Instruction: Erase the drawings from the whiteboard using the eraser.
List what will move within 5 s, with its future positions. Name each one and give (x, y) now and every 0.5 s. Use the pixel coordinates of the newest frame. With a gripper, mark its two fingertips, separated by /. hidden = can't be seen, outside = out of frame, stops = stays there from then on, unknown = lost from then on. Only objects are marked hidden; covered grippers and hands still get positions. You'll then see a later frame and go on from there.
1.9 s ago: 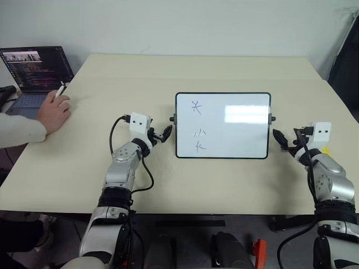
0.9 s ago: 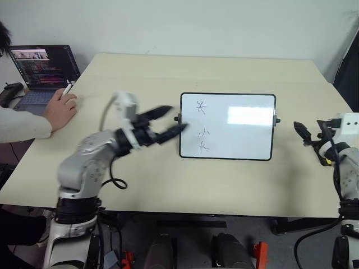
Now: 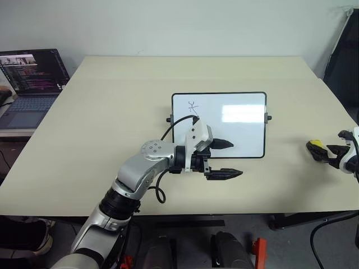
yellow and black eraser: (317, 150) (319, 149) (316, 91) (275, 94) (234, 97) (212, 103) (215, 102) (214, 117) (203, 132) (201, 134) (203, 127)
left gripper: (243, 173)/(234, 145) (244, 173)/(234, 146) (211, 149)/(199, 129) (199, 148)/(187, 128) (187, 146)/(174, 128) (184, 146)/(171, 127) (184, 152)/(173, 131) (171, 161)/(162, 140) (170, 167)/(160, 147) (171, 168)/(162, 147) (172, 167)/(163, 147)
right gripper: (307, 143)/(326, 146) (309, 143)/(323, 145) (303, 88)/(319, 87) (264, 94)/(276, 90) (225, 99)/(233, 92) (204, 105)/(210, 97) (207, 104)/(214, 96) (205, 120)/(212, 112) (197, 135)/(202, 126) (195, 138)/(199, 129) (197, 130)/(200, 121)

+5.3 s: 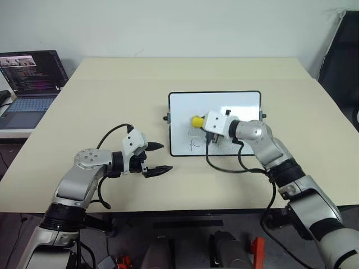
yellow and black eraser: (204, 123) (201, 123) (208, 124) (240, 121) (262, 143) (259, 140) (222, 125) (199, 134) (203, 131) (206, 128) (204, 145)
left gripper: (173, 167)/(164, 146) (174, 166)/(165, 145) (175, 162)/(166, 141) (174, 157)/(166, 134) (167, 158)/(160, 135) (166, 158)/(158, 135) (168, 165)/(160, 143) (169, 171)/(161, 148) (170, 170)/(162, 147) stops
right gripper: (198, 126)/(201, 117) (195, 126)/(198, 117) (202, 128)/(206, 118) (231, 126)/(237, 115) (253, 149)/(258, 137) (250, 146)/(256, 134) (215, 130)/(220, 119) (194, 138)/(197, 128) (198, 135)/(200, 126) (201, 132)/(203, 122) (199, 149)/(201, 140)

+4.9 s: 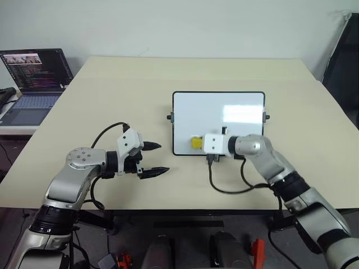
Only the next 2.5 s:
yellow and black eraser: (203, 143) (209, 152) (241, 113) (296, 135) (318, 141) (316, 146)
left gripper: (170, 168)/(162, 146) (170, 165)/(162, 142) (175, 149)/(167, 125) (172, 142)/(165, 117) (214, 145)/(206, 118) (211, 146)/(200, 120)
right gripper: (197, 147)/(200, 138) (204, 156)/(205, 147) (234, 118)/(241, 107) (287, 138)/(295, 130) (307, 138)/(324, 139) (301, 145)/(326, 143)

